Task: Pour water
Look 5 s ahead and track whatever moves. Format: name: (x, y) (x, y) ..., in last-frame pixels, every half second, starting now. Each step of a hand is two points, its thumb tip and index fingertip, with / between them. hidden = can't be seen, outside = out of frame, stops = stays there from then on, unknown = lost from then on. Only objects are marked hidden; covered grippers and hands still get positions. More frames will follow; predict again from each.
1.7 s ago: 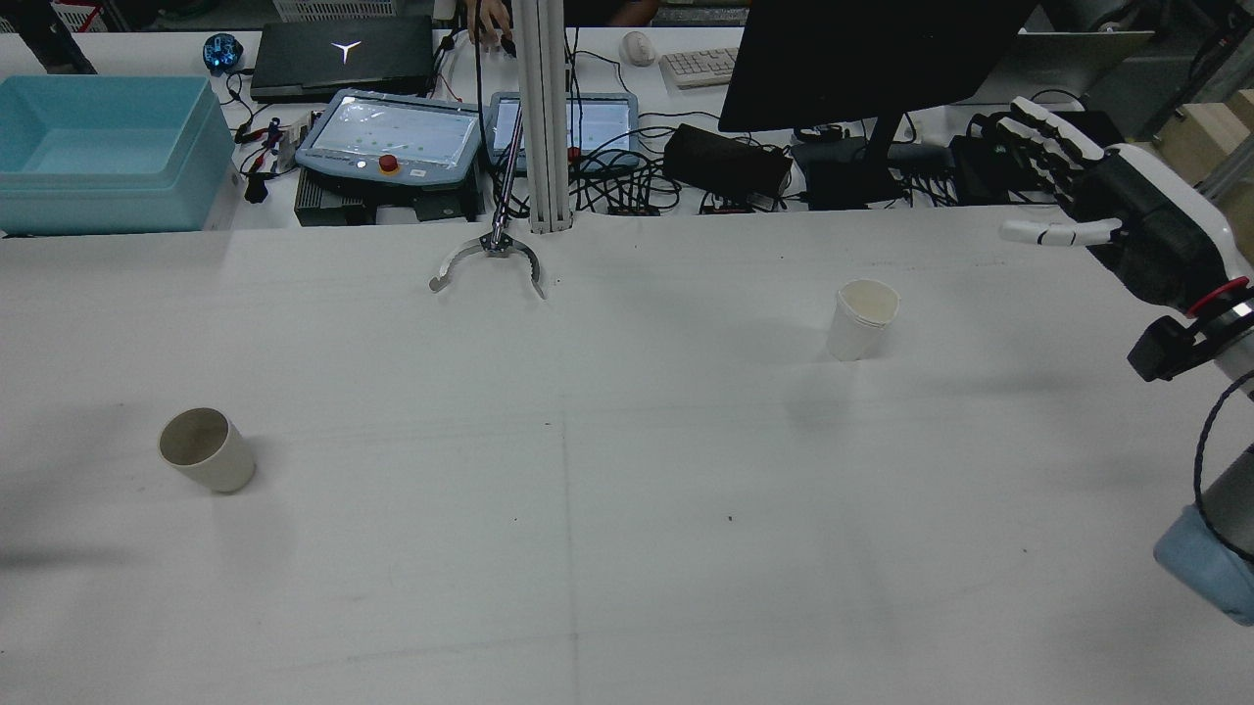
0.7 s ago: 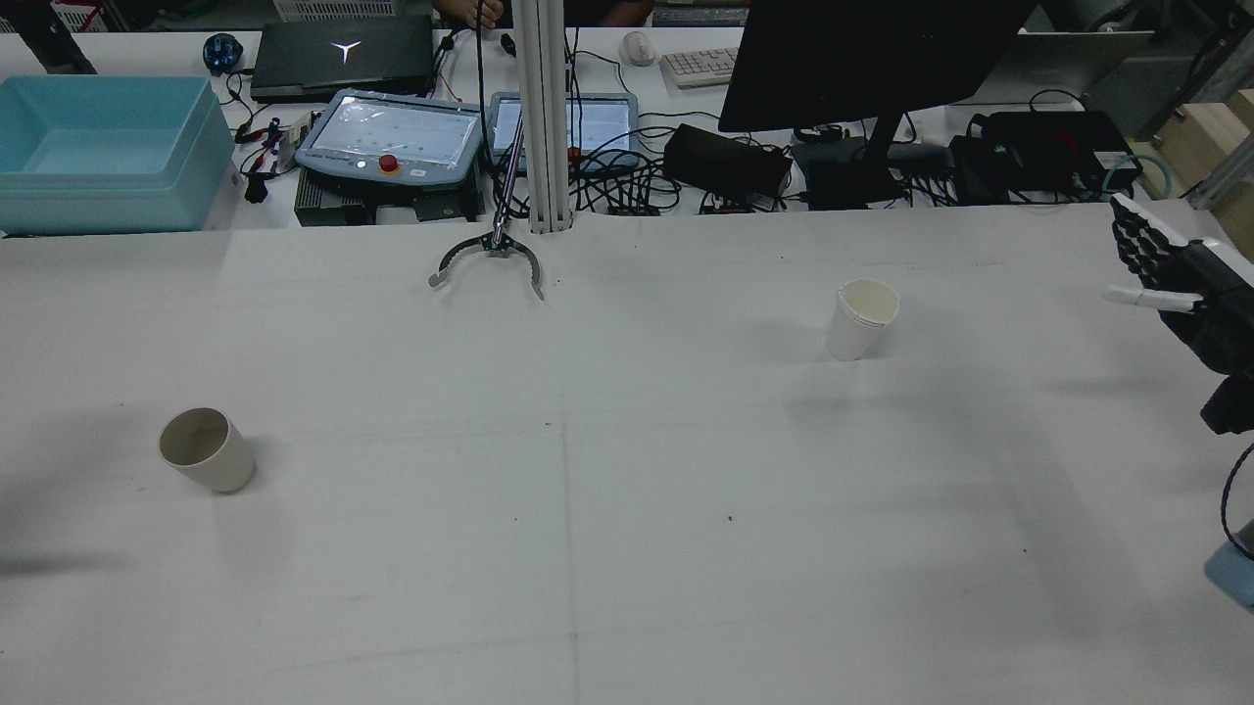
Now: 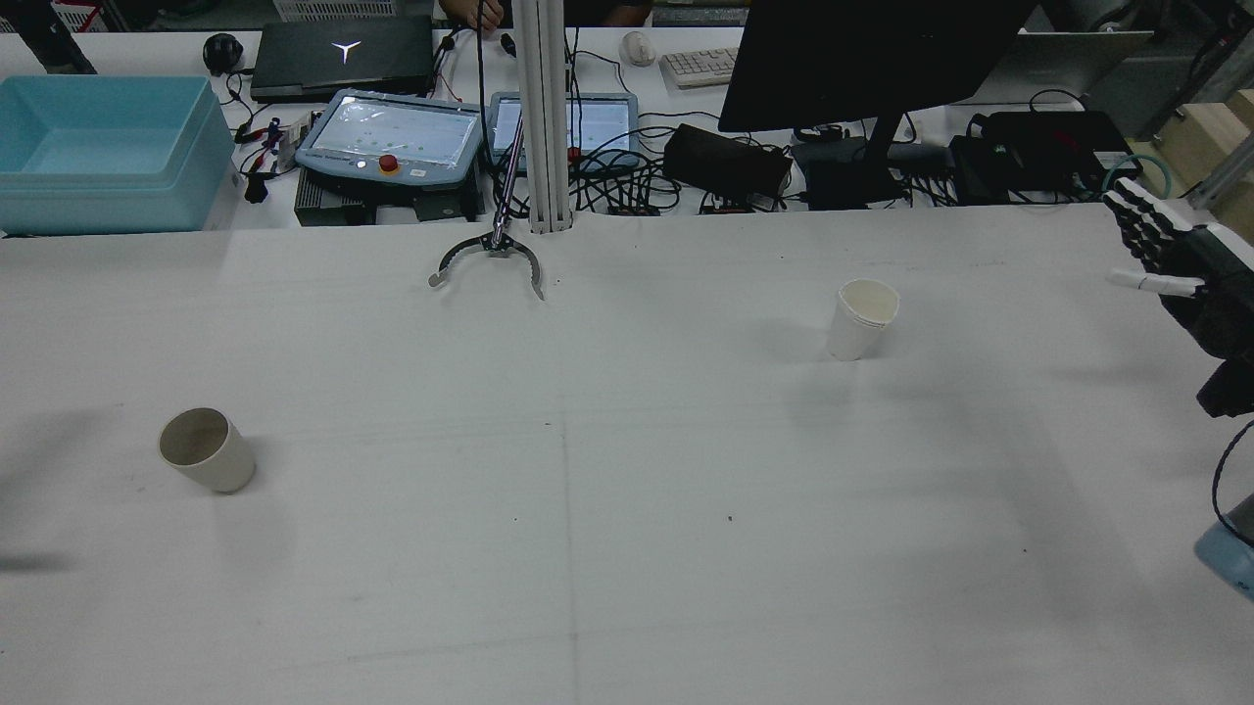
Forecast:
beige paper cup: (206, 450) (206, 450) (206, 450) (206, 450) (206, 450) (206, 450) (206, 450) (206, 450) (203, 454) (192, 460) (168, 447)
left robot hand: outside (41, 568)/(55, 386) (152, 550)/(159, 386) (181, 538)/(187, 383) (195, 530)/(200, 382) (206, 524)/(210, 379) (217, 519)/(220, 375) (222, 515)/(223, 370) (224, 516)/(223, 367) (219, 517)/(226, 372) (216, 478)/(235, 387)
right robot hand: (1107, 276)/(1117, 180) (1102, 271)/(1112, 173) (1091, 260)/(1095, 164) (1080, 254)/(1087, 160) (1076, 251)/(1087, 155) (1076, 251)/(1085, 156) (1076, 251)/(1082, 158) (1075, 251)/(1082, 159) (1074, 251)/(1081, 159) (1073, 251)/(1079, 159) (1064, 250)/(1069, 158)

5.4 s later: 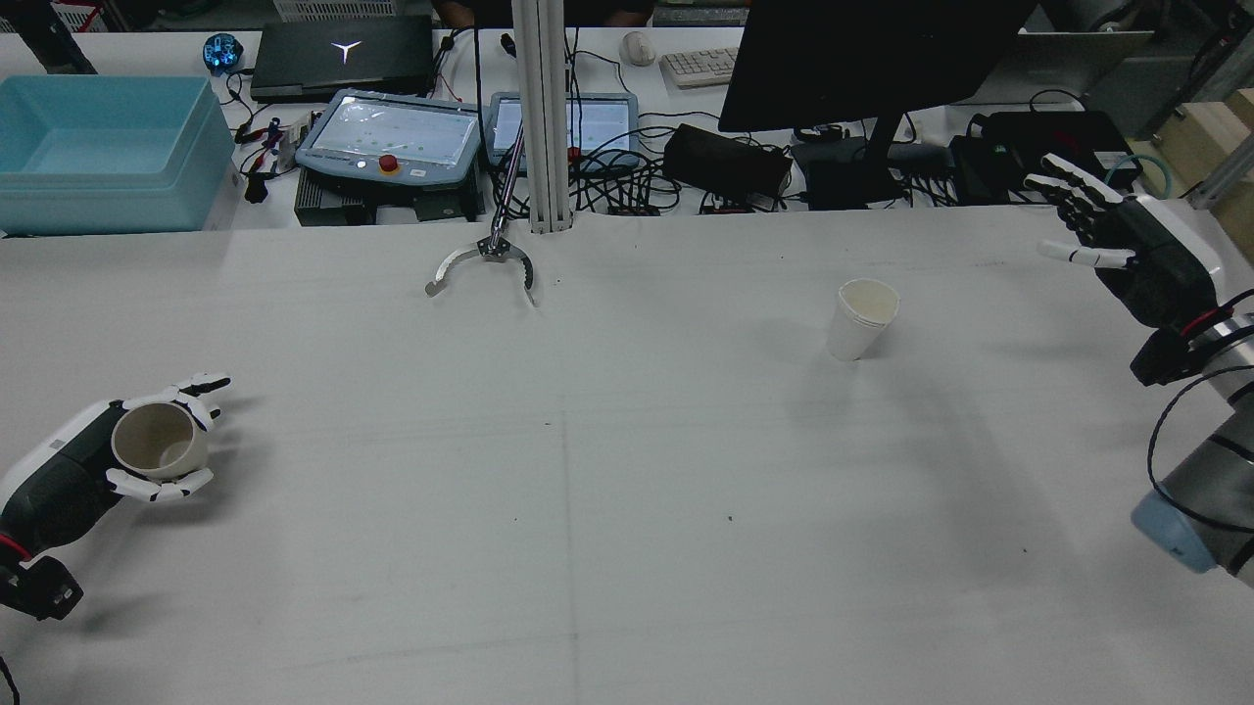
right robot hand: (1038, 247)/(1046, 157) (985, 297)/(992, 209) (914, 307)/(931, 214) (900, 309)/(919, 212) (890, 324)/(911, 226) (881, 344)/(904, 246) (874, 345)/(898, 251) (869, 341)/(893, 249) (852, 337)/(873, 245) (837, 337)/(858, 245) (829, 337)/(839, 260)

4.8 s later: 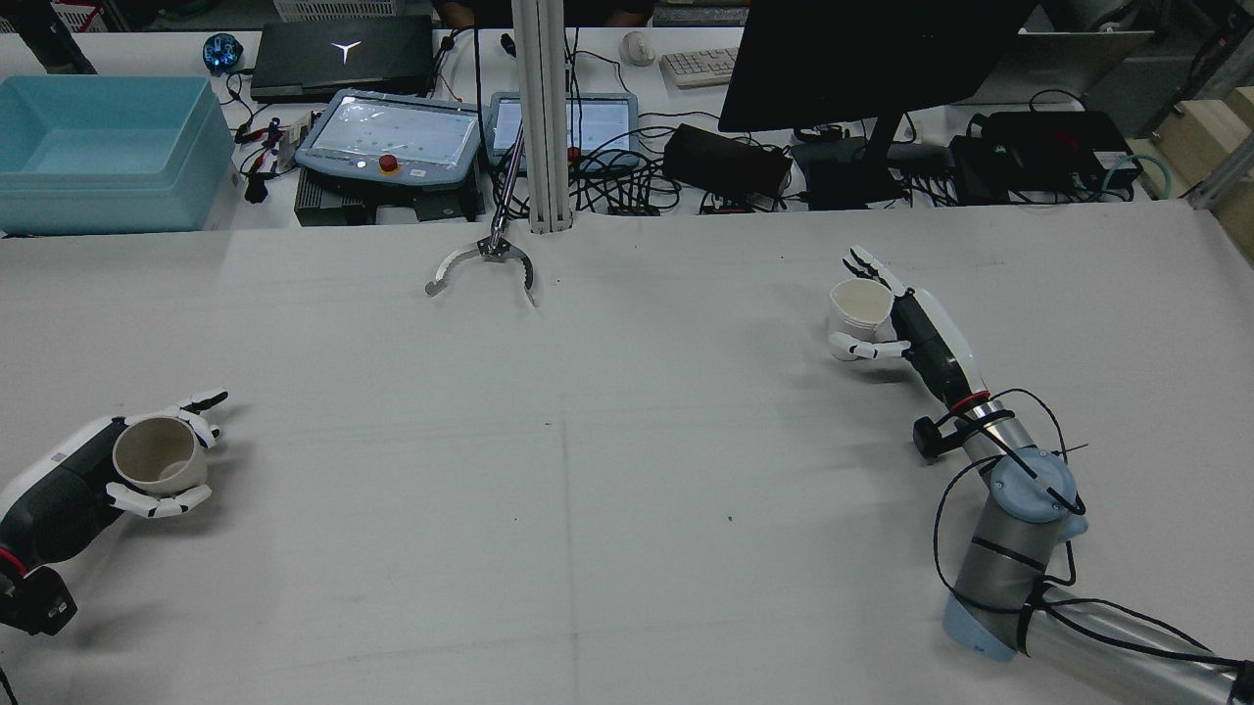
beige paper cup: (159, 456) (161, 460) (188, 464) (215, 468) (329, 467) (423, 462) (500, 455) (577, 448) (611, 445) (610, 444) (577, 418)
white paper cup: (858, 319) (855, 317) (868, 288) (881, 259) (891, 242) (864, 255) (809, 290) (754, 325) (725, 347) (723, 355) (785, 319)
left robot hand: (210, 492)/(225, 394) (209, 496)/(227, 400) (234, 500)/(254, 405) (258, 505)/(281, 409) (366, 509)/(395, 415) (455, 508)/(486, 414) (527, 503)/(558, 409) (599, 498)/(630, 404) (631, 495)/(661, 401) (630, 495)/(660, 400) (600, 469)/(630, 375)
right robot hand: (831, 339)/(852, 247) (828, 334)/(826, 272) (841, 316)/(846, 239) (854, 298)/(865, 207) (861, 281)/(876, 185) (838, 295)/(853, 181) (794, 332)/(806, 188) (749, 369)/(760, 196) (733, 389)/(734, 201) (740, 393)/(732, 202) (783, 356)/(772, 206)

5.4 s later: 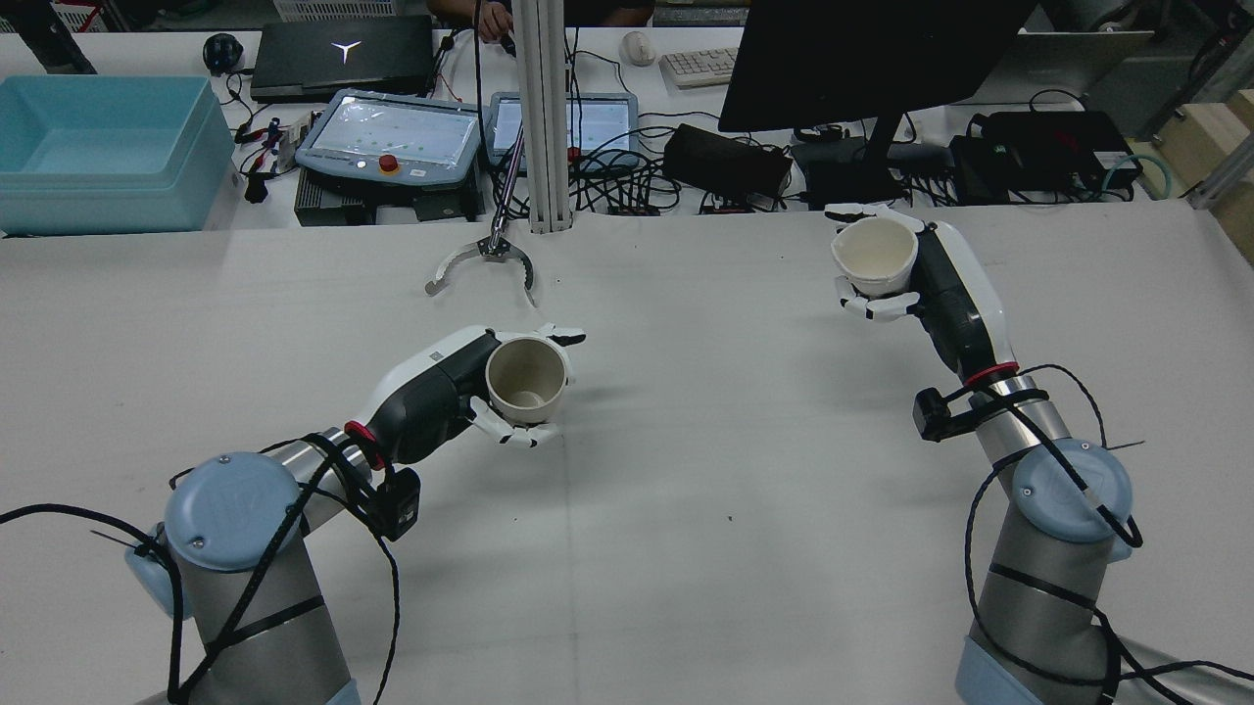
beige paper cup: (525, 380) (408, 346) (371, 339) (364, 333) (359, 332) (357, 333) (356, 333) (354, 334) (352, 335) (274, 342) (59, 358)
white paper cup: (876, 260) (939, 305) (973, 347) (974, 335) (976, 336) (984, 349) (980, 356) (958, 357) (939, 345) (949, 341) (975, 339)
left robot hand: (555, 429)/(586, 337) (441, 396)/(474, 300) (406, 388)/(438, 292) (399, 382)/(432, 288) (394, 381)/(427, 286) (392, 382)/(423, 286) (391, 382)/(423, 286) (389, 383)/(421, 287) (387, 384)/(419, 287) (313, 389)/(346, 291) (110, 397)/(139, 305)
right robot hand: (843, 300)/(827, 211) (908, 332)/(891, 268) (939, 361)/(926, 326) (943, 355)/(940, 306) (945, 355)/(945, 301) (950, 362)/(943, 318) (949, 366)/(951, 307) (944, 368)/(964, 275) (943, 357)/(966, 256) (980, 293)/(1020, 179) (984, 278)/(1023, 163)

